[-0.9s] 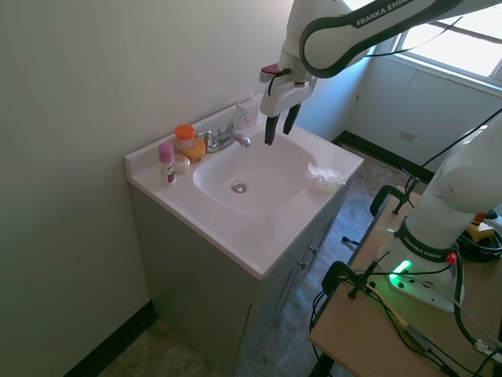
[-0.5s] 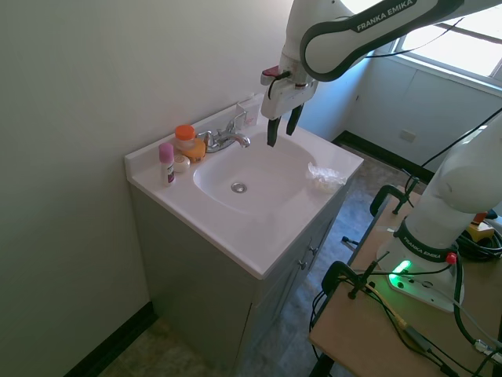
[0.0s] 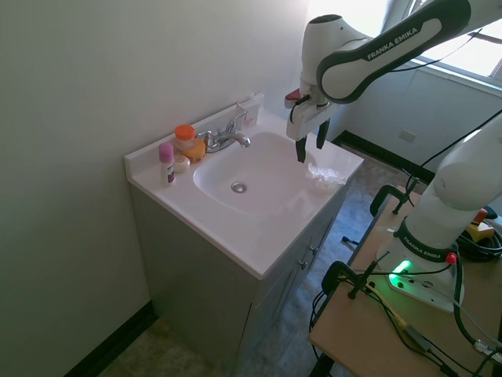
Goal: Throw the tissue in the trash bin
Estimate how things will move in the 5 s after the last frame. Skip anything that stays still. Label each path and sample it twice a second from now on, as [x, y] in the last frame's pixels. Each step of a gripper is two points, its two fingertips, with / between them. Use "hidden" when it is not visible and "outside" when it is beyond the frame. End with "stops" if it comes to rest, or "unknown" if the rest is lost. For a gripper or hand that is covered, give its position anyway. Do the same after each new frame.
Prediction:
crumpled white tissue: [325, 177] [325, 177] [326, 177] [328, 179] [326, 179] [320, 176] [317, 154] [323, 114] [329, 111] hidden hidden
gripper: [318, 145]/[302, 157] [333, 153]/[317, 166] [331, 164]/[316, 178] [327, 167]/[314, 178] [321, 172]/[314, 178] [315, 175]/[314, 176] [309, 150]/[309, 150] [318, 100]/[318, 100] [329, 96]/[329, 96] [324, 119]/[324, 119] [311, 138]/[311, 138]

